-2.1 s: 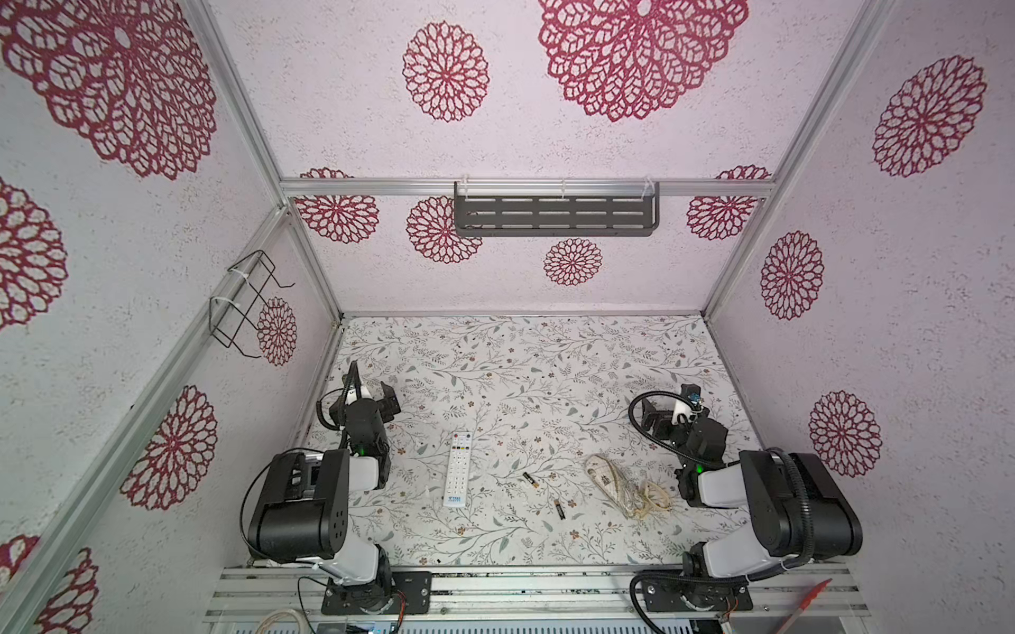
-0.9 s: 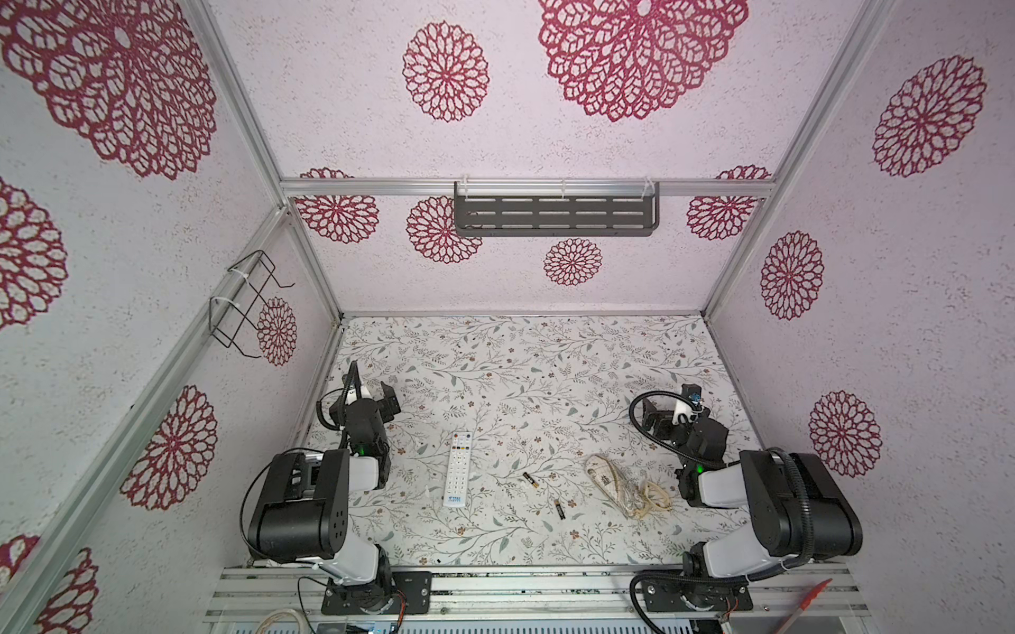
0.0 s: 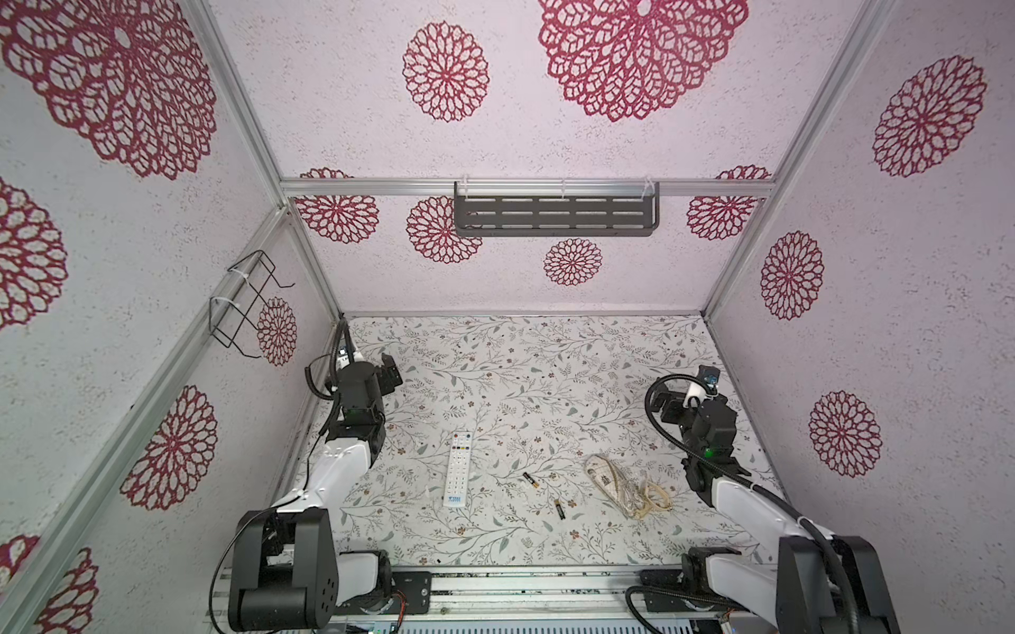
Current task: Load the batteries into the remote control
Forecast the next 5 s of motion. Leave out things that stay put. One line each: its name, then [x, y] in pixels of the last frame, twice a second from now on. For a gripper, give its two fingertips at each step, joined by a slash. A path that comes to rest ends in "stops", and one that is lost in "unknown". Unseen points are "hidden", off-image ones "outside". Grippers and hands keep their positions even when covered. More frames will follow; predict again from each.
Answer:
white remote control: [457, 469] [457, 469] [457, 469] [457, 469] [457, 469] [459, 464] [469, 449] [500, 419] [524, 422] [531, 428] [535, 433]
robot's left gripper: [342, 372]/[383, 357] [427, 391]/[466, 384] [432, 440]/[473, 435] [439, 451]/[476, 449] [447, 455]/[473, 454] [452, 455]/[472, 455] [459, 430]/[480, 428] [498, 393]/[514, 396] [523, 394]/[533, 401] [536, 403]/[543, 412] [539, 403]/[546, 415]
robot's right gripper: [658, 380]/[700, 386] [623, 404]/[662, 407] [571, 434]/[607, 424] [555, 449]/[590, 436] [556, 448]/[591, 436] [559, 446]/[595, 434] [556, 453]/[589, 437] [535, 459]/[551, 432] [525, 474]/[529, 440] [519, 476]/[518, 445] [518, 467]/[516, 450]

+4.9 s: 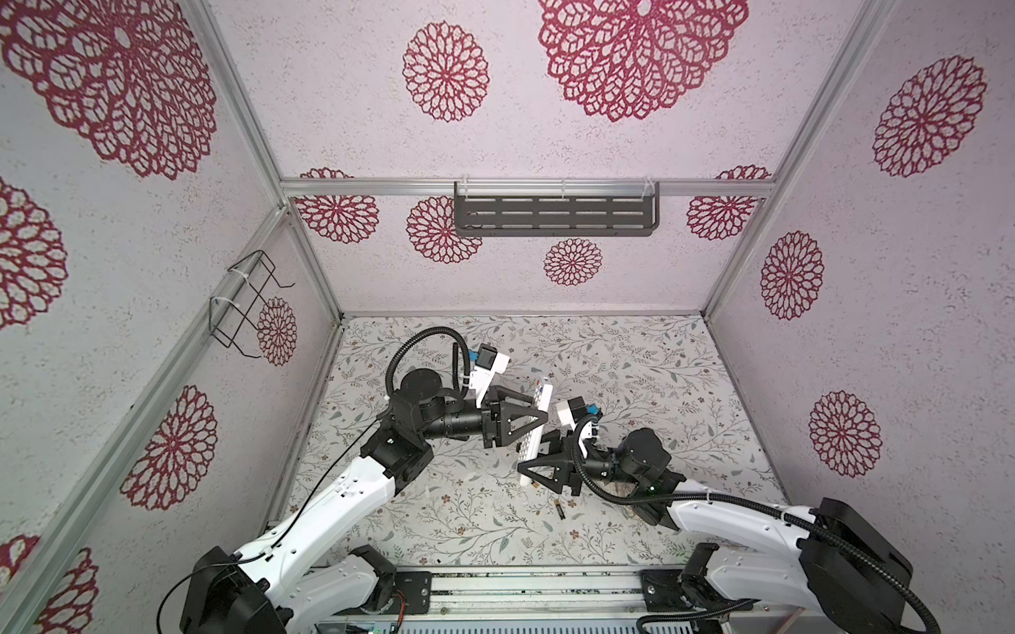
white remote control: [534, 433] [540, 424] [548, 413] [549, 414] [547, 414] [541, 412] [523, 409] [514, 436] [515, 446] [513, 450] [509, 453]
robot's left gripper: [539, 404]/[546, 415] [520, 393]/[542, 408] [514, 390]/[541, 399] [531, 399]/[553, 406] [544, 397]/[558, 402] [547, 400]/[555, 402] [525, 393]/[532, 394] [515, 420]/[521, 421] [518, 432]/[522, 433] stops
robot's right gripper: [517, 467]/[516, 450] [519, 456]/[524, 440] [533, 436]/[548, 427] [532, 437]/[547, 428] [531, 439]/[546, 429] [530, 441]/[546, 432] [536, 466]/[563, 435] [534, 485]/[549, 444] [516, 496]/[522, 457] [511, 497]/[515, 458] [508, 496]/[511, 462]

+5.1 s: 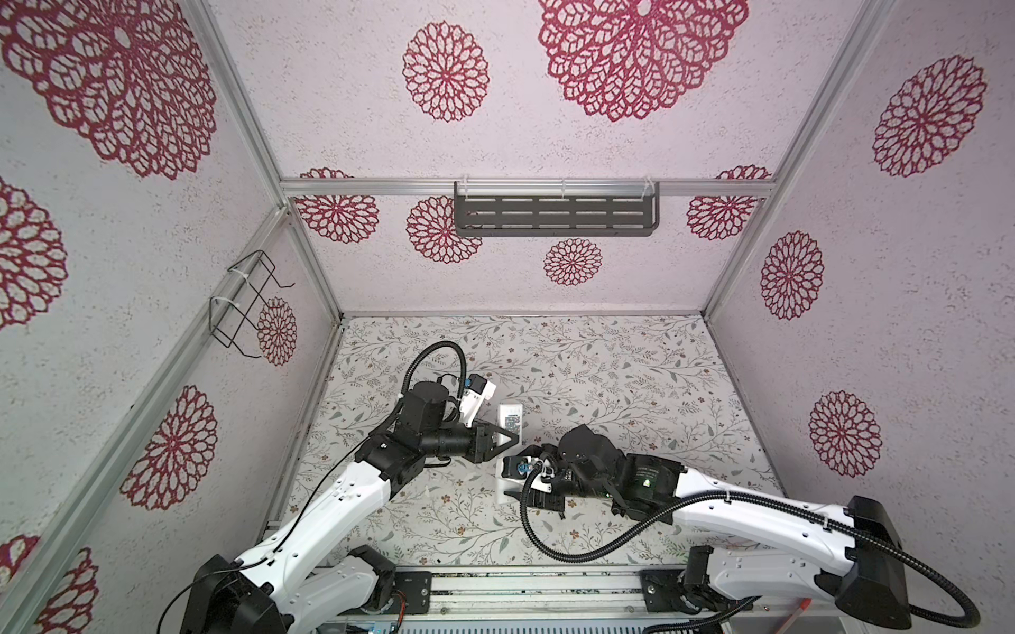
robot's right gripper: [506, 495]/[509, 465] [506, 496]/[508, 470] [512, 516]/[512, 492] [516, 504]/[518, 470] [509, 497]/[510, 464] [509, 492]/[512, 458] [507, 491]/[509, 460] [506, 492]/[508, 463] [506, 495]/[507, 467] [506, 498]/[507, 472] [513, 514]/[511, 487]

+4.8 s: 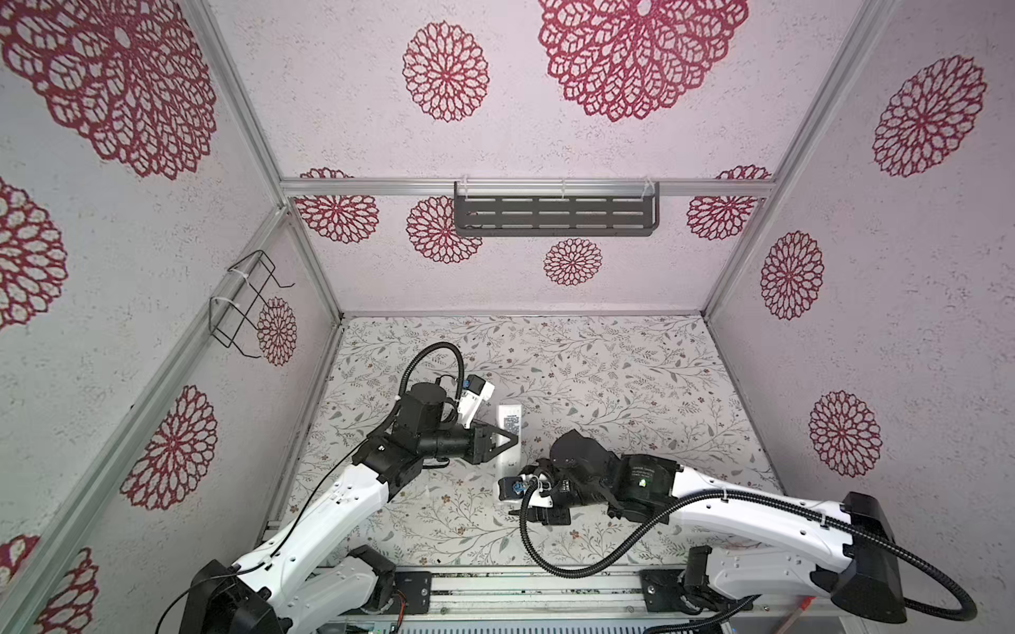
robot's left gripper: [512, 439]/[517, 441] [515, 438]/[519, 440] [522, 441]/[525, 443] [522, 441]/[525, 442] [522, 440]/[525, 441] [520, 443]/[524, 444] [521, 447]/[524, 448] [522, 451]/[525, 452] [521, 446]/[525, 447] [520, 442]/[523, 443] [498, 423]/[504, 423]
robot's right gripper: [511, 513]/[510, 487] [517, 508]/[517, 472] [520, 505]/[521, 462] [515, 503]/[515, 461] [517, 502]/[517, 463] [515, 504]/[515, 468] [517, 508]/[515, 475] [517, 505]/[516, 479] [522, 516]/[519, 492] [527, 509]/[526, 478] [523, 463]/[544, 434]

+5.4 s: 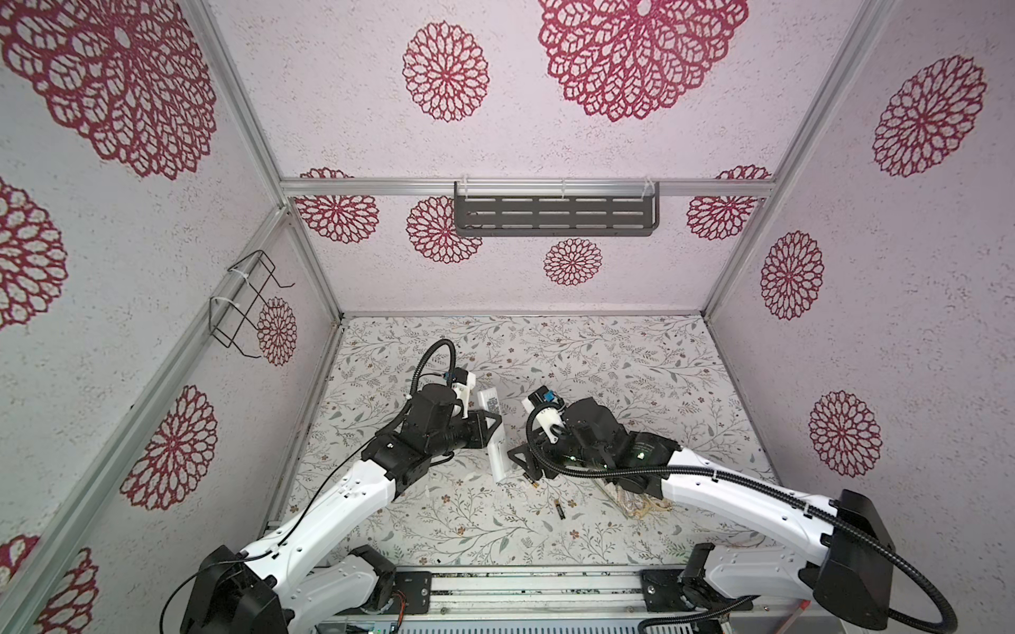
robot's right gripper: [509, 454]/[532, 436] [501, 454]/[518, 441] [498, 455]/[512, 445] [497, 453]/[508, 444] [497, 451]/[505, 445] [498, 450]/[504, 445] [498, 450]/[504, 446] [499, 451]/[505, 446] stops

